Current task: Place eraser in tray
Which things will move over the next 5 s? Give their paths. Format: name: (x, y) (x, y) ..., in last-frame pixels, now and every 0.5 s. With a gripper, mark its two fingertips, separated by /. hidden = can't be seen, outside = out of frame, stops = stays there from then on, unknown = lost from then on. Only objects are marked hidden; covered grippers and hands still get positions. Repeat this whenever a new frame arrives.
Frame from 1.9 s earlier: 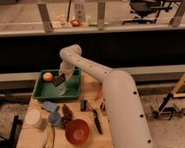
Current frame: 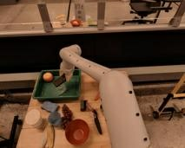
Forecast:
black rectangular eraser: (60, 80) (63, 86) stops
robot gripper: (60, 76)/(68, 81) (59, 74)/(71, 84) (58, 72)/(72, 84) (59, 72)/(73, 84) stops

